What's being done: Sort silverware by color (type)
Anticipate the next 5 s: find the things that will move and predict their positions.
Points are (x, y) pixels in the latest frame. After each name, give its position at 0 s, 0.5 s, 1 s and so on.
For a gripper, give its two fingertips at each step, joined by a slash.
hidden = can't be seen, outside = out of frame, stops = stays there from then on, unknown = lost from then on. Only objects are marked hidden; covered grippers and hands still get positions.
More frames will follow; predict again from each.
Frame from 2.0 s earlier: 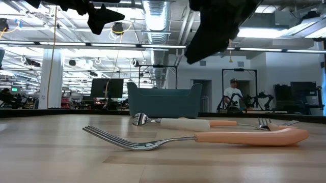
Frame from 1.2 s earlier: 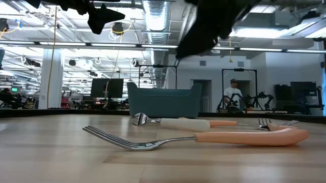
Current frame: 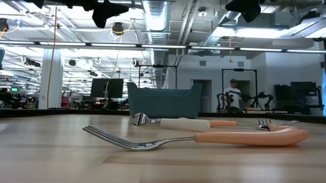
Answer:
orange-handled fork: (278, 127) (278, 127) (278, 127) (278, 127) (278, 127) (278, 127) (278, 127) (278, 127) (276, 127) (271, 127) (264, 127)
robot's left gripper: (128, 9)/outside (123, 7)/outside (115, 13)/outside (115, 18)/(110, 4) (115, 20)/(111, 7) (115, 21)/(112, 7) stops
robot's right gripper: outside/(226, 8) (227, 4)/(219, 17) (223, 6)/(217, 20) (227, 63)/(220, 69) (283, 97)/(249, 98) (283, 114)/(246, 106) (292, 126)/(251, 119) (297, 130)/(256, 123) (288, 130)/(249, 123) (278, 129)/(241, 123) (276, 129)/(240, 123)

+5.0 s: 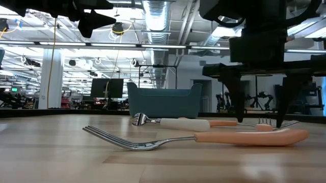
orange-handled fork: (264, 127) (253, 127) (253, 127) (253, 127) (256, 127) (254, 124) (237, 114) (208, 91) (181, 69) (166, 57) (156, 56)
robot's right gripper: (276, 129)/(240, 123) (256, 128)/(224, 120) (261, 128)/(228, 121) (267, 143)/(233, 136) (261, 139)/(242, 135) (254, 139)/(246, 137) (238, 128)/(231, 126) (203, 92)/(199, 91) (175, 66)/(172, 66) (153, 45)/(152, 45) (141, 41)/(142, 41)

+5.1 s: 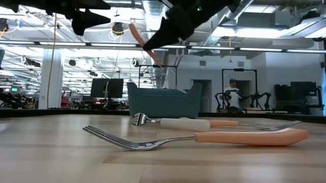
orange-handled fork: (155, 58) (190, 52) (324, 16) hidden hidden hidden hidden hidden hidden hidden hidden
robot's right gripper: (143, 47)/(144, 47) (174, 43)/(172, 43) outside outside outside outside outside outside outside outside outside

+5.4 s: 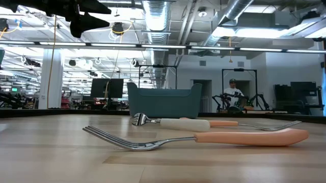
orange-handled fork: (236, 124) (236, 124) (236, 124) (236, 124) (236, 124) (236, 124) (236, 124) (236, 124) (236, 124) (234, 123) (232, 112)
robot's right gripper: outside outside/(259, 6) (228, 49)/(225, 53) (205, 80)/(206, 80) (197, 83)/(200, 85) (198, 84)/(199, 85) (200, 104)/(204, 104) (207, 112)/(208, 112) (224, 133)/(223, 128) (229, 133)/(229, 132) (228, 132)/(227, 132)

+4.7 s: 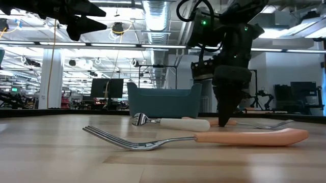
orange-handled fork: (233, 123) (231, 105) (229, 88) (246, 62) (270, 40) hidden hidden hidden hidden hidden hidden
robot's right gripper: (229, 133)/(229, 132) (223, 128)/(222, 127) (218, 97)/(216, 97) (251, 75)/(245, 75) (305, 13)/(294, 14) outside outside outside outside outside outside

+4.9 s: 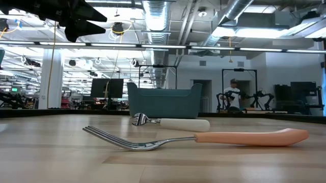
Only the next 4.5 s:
robot's right gripper: outside outside outside outside outside outside outside (308, 27)/(294, 33) (215, 31)/(212, 38) (197, 25)/(196, 37)

